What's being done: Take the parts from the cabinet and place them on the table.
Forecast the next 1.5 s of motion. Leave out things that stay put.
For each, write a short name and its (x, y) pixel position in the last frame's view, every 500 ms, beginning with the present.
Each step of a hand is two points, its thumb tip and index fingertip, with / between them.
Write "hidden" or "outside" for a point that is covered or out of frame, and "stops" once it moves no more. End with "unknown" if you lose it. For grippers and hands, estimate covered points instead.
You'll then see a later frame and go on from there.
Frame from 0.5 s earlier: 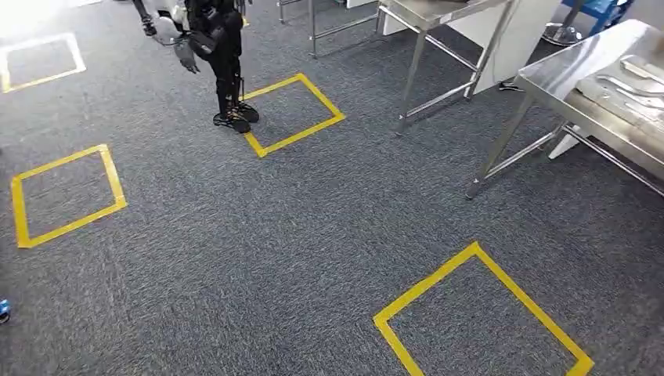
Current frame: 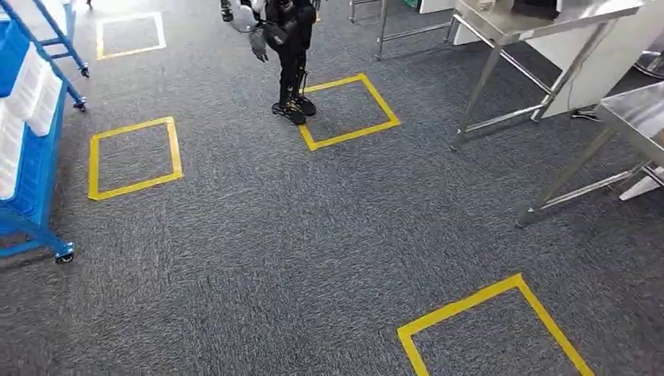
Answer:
left five-fingered robot hand: (269, 59)/(264, 62) (337, 57)/(332, 59) (400, 64)/(395, 65) (450, 73)/(444, 74)
right five-fingered robot hand: outside outside (478, 16)/(487, 13) (537, 30)/(547, 28)

